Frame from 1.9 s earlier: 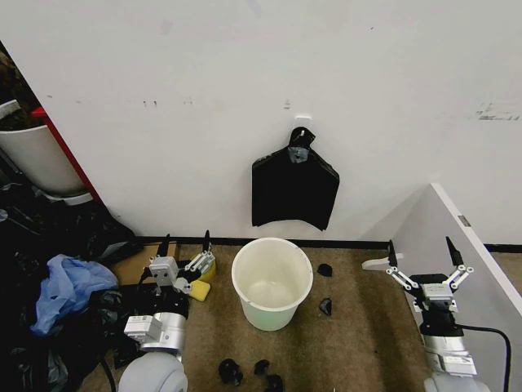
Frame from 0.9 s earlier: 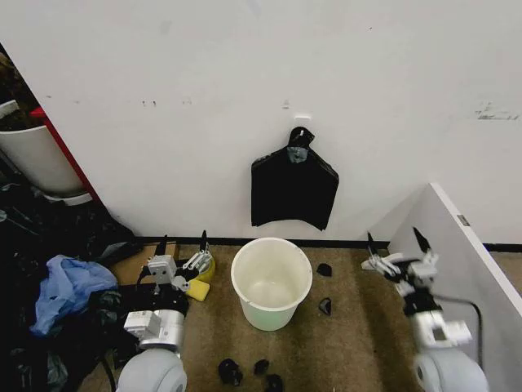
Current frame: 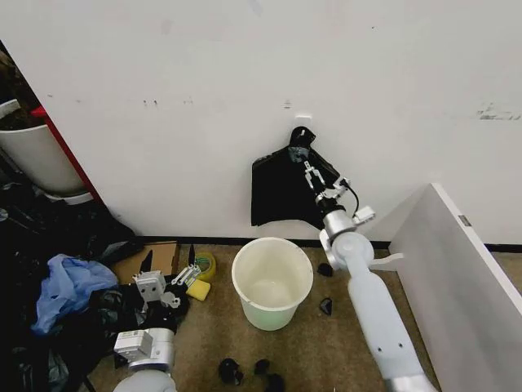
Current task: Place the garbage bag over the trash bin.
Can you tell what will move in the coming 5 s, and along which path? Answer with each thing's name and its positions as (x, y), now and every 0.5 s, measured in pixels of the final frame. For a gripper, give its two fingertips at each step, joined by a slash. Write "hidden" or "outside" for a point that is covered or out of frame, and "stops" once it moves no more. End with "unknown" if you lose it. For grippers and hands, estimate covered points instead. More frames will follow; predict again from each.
black garbage bag: (294, 185) (294, 184) (294, 184) (296, 187) (296, 195) (294, 199) (296, 200) (298, 200) stops
robot's left gripper: (153, 253)/(191, 247) (158, 256)/(195, 251) (159, 256)/(195, 250) (158, 253)/(194, 247) (159, 247)/(195, 241) (159, 244)/(196, 238) stops
robot's right gripper: (311, 171)/(303, 157) (306, 160)/(300, 149) (306, 153)/(304, 150) (302, 182)/(302, 182) (295, 239)/(295, 239) (293, 270)/(293, 270) (292, 271)/(292, 271) (323, 249)/(312, 257) (335, 227)/(306, 240) (322, 215)/(295, 227) (323, 221)/(311, 226)

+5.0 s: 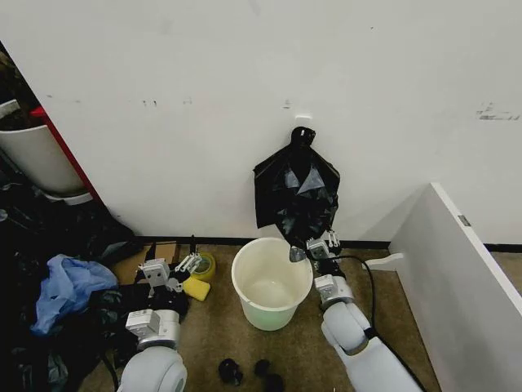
black garbage bag: (302, 202) (294, 197) (294, 202) (295, 202) (298, 202) (294, 201) (292, 209) (291, 216) (288, 233) (273, 247) (279, 246)
robot's left gripper: (156, 245)/(192, 238) (175, 225)/(211, 227) (228, 191)/(254, 215) (259, 193)/(265, 219) (252, 201)/(257, 210) (243, 198)/(243, 198) (244, 201)/(244, 201) (248, 213)/(248, 213) (251, 218)/(251, 218) (254, 243)/(254, 243) (260, 243)/(260, 243)
robot's right gripper: (323, 221)/(311, 226) (298, 212)/(298, 212) (293, 215)/(293, 215) (295, 216)/(295, 216) (295, 216)/(295, 216) (297, 218)/(296, 218) (301, 226)/(301, 226) (316, 229)/(316, 229) (299, 232)/(299, 233) (302, 239)/(302, 239) (311, 238)/(311, 239)

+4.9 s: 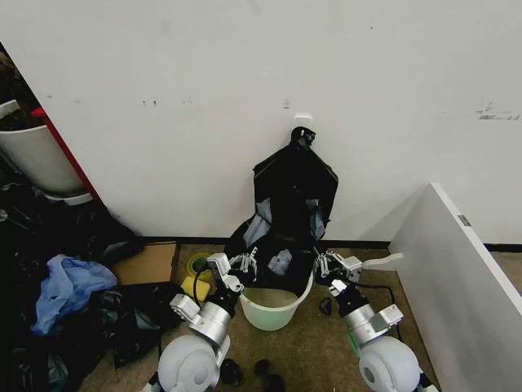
black garbage bag: (279, 245) (281, 251) (274, 259) (267, 267) (266, 276) (267, 284) (268, 294) stops
robot's left gripper: (258, 240)/(258, 240) (263, 256)/(263, 256) (250, 272)/(250, 272) (230, 280)/(230, 280) (227, 292)/(228, 292) (224, 297)/(224, 297) (222, 306)/(222, 306) (220, 299)/(220, 299) (213, 299)/(224, 301) (198, 302)/(227, 310) (197, 292)/(230, 302)
robot's right gripper: (311, 237)/(311, 237) (313, 245)/(313, 245) (304, 270)/(304, 270) (307, 286)/(307, 286) (310, 302)/(310, 302) (313, 309)/(313, 309) (320, 312)/(320, 312) (318, 306)/(318, 306) (330, 308)/(315, 313) (348, 291)/(317, 298) (346, 312)/(311, 316)

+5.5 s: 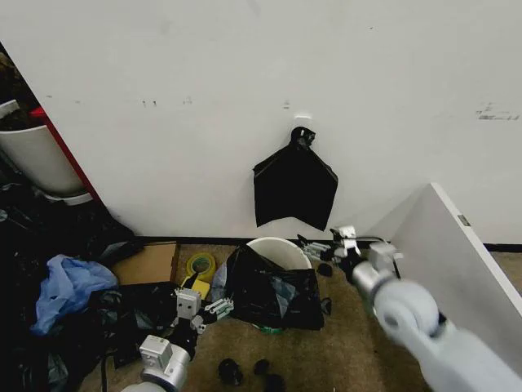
black garbage bag: (267, 294) (266, 294) (265, 295) (263, 296) (270, 287) (277, 278) (277, 286) (277, 291) stops
white plastic trash bin: (272, 283) (272, 283) (272, 283) (272, 284) (287, 286) (303, 287) (300, 293) stops
robot's left gripper: (197, 275)/(232, 281) (175, 255)/(211, 253) (166, 255)/(202, 249) (167, 256)/(203, 251) (177, 256)/(212, 250) (178, 245)/(213, 239) (166, 246)/(199, 239) (164, 245)/(197, 239) (168, 245)/(200, 239) (165, 246)/(198, 240) (171, 248)/(202, 243)
robot's right gripper: (326, 229)/(299, 235) (304, 228)/(285, 242) (295, 243)/(282, 253) (291, 250)/(287, 252) (311, 265)/(310, 265) (337, 283)/(336, 283) (331, 291)/(327, 288) (344, 272)/(323, 265) (319, 257)/(287, 260) (296, 257)/(279, 257) (296, 257)/(295, 257)

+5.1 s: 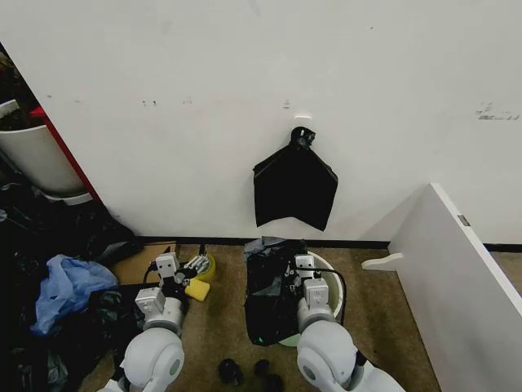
black garbage bag: (277, 292) (277, 292) (277, 292) (278, 293) (279, 294) (278, 294) (279, 294) (279, 294) (272, 291) (280, 280) (271, 261)
white plastic trash bin: (299, 296) (299, 296) (299, 296) (299, 296) (299, 296) (299, 296) (299, 296) (299, 296) (290, 299) (279, 293) (271, 275)
robot's left gripper: (171, 249)/(202, 244) (170, 252)/(202, 246) (170, 252)/(202, 246) (173, 250)/(205, 246) (213, 274)/(240, 273) (233, 279)/(258, 276) (250, 284)/(275, 284) (256, 286)/(273, 287) (255, 283)/(258, 283) (247, 275)/(248, 275) (239, 251)/(240, 251)
robot's right gripper: (296, 255)/(293, 255) (311, 256)/(295, 255) (306, 261)/(287, 259) (298, 266)/(295, 266) (300, 274)/(300, 275) (295, 267)/(295, 267) (290, 265)/(290, 265) (289, 264)/(289, 264) (298, 257)/(298, 257) (324, 238)/(324, 238) (325, 247)/(325, 247)

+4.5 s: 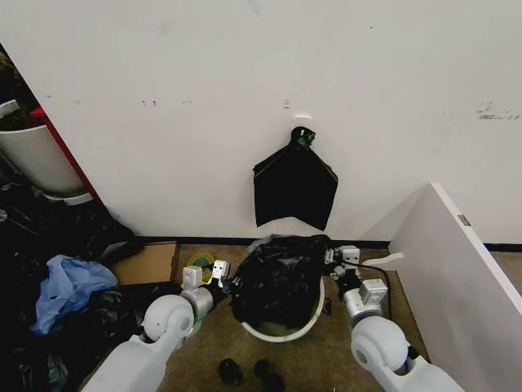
black garbage bag: (280, 280) (271, 261) (263, 242) (261, 235) (267, 252) (267, 254) (269, 255) (267, 255) (268, 256) (268, 251) (265, 247)
white plastic trash bin: (279, 293) (271, 275) (263, 256) (260, 247) (266, 261) (267, 261) (270, 263) (268, 262) (266, 259) (266, 254) (263, 248)
robot's left gripper: (247, 275)/(248, 275) (239, 251)/(240, 251) (224, 227)/(225, 227) (223, 230)/(223, 230) (232, 244)/(233, 244) (233, 244)/(233, 244) (236, 246)/(236, 246) (235, 247)/(236, 247) (234, 242)/(235, 242) (234, 243)/(234, 243) (227, 232)/(228, 232)
robot's right gripper: (324, 238)/(324, 238) (325, 247)/(325, 247) (303, 261)/(303, 261) (323, 240)/(310, 247) (340, 235)/(309, 253) (315, 247)/(291, 274) (309, 247)/(295, 263) (296, 268)/(296, 268) (296, 295)/(296, 295) (290, 296)/(287, 319) (292, 246)/(265, 277)

